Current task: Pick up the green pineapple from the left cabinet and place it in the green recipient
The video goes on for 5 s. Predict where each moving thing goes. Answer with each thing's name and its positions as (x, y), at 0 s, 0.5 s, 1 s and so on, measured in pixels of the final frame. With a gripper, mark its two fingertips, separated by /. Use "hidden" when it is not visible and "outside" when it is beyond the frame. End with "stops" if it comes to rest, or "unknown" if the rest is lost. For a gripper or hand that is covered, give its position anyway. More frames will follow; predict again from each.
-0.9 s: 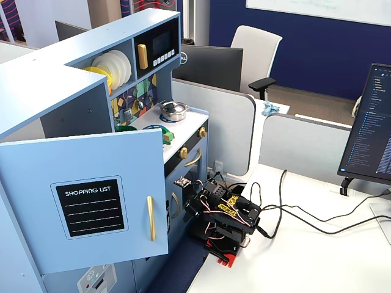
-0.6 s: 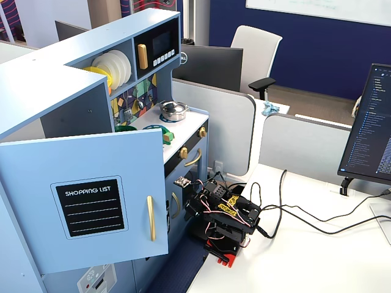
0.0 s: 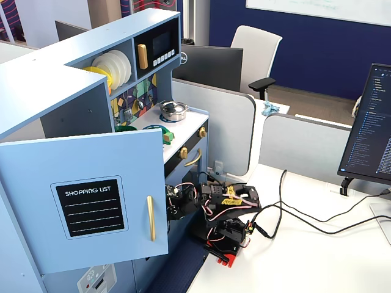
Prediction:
green toy pineapple: hidden hidden hidden hidden hidden hidden hidden hidden (142, 121) (127, 118) (125, 114)
black robot gripper: (153, 222)/(155, 225) (135, 202)/(137, 207) (121, 193)/(123, 206) (115, 193)/(118, 208) (110, 194)/(113, 208) (105, 194)/(108, 207) (105, 188)/(107, 199) (122, 153)/(121, 162) (140, 118)/(136, 126) (126, 116)/(117, 123) (125, 113)/(115, 119)

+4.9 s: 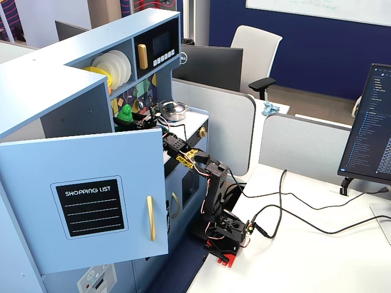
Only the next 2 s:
black robot gripper: (125, 113)/(115, 119) (123, 111)/(114, 120) (155, 155)/(151, 164) (169, 187)/(168, 193) (183, 220)/(185, 222)

